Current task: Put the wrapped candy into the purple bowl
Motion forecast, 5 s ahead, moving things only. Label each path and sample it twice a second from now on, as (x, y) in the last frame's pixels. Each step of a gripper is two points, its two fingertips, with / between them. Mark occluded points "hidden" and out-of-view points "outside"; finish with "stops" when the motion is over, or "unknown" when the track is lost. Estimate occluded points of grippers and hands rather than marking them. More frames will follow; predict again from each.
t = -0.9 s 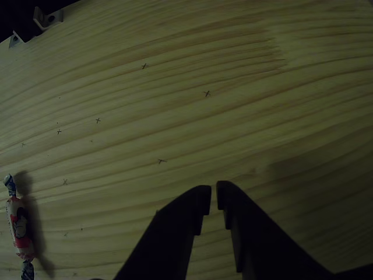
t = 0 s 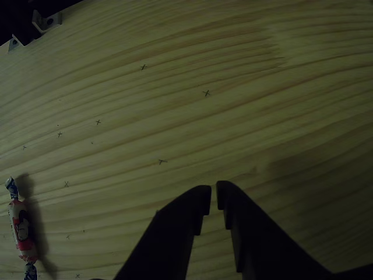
White Rabbit wrapped candy: (22, 231) (31, 219) (63, 216) (164, 209) (187, 149) (188, 160) (189, 172) (190, 183) (184, 182) (200, 181) (200, 181)
black robot gripper: (207, 187)/(220, 183) (207, 187)/(220, 183) (207, 187)/(220, 183) (207, 188)/(220, 184) (147, 185)/(221, 184) (144, 185)/(221, 184) (141, 185)/(221, 183) (138, 185)/(220, 183) (141, 184)/(220, 183) (181, 185)/(220, 183) (181, 185)/(221, 183)

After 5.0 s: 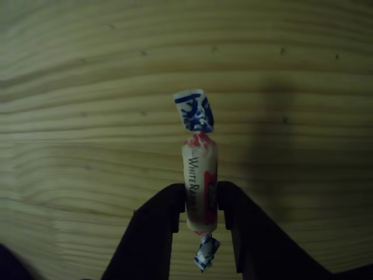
black robot gripper: (181, 185)/(221, 183) (181, 185)/(221, 183) (181, 185)/(221, 183) (181, 185)/(221, 183) (181, 185)/(221, 183) (175, 185)/(221, 183) (183, 186)/(221, 183) (196, 187)/(220, 183) (206, 187)/(220, 183) stops

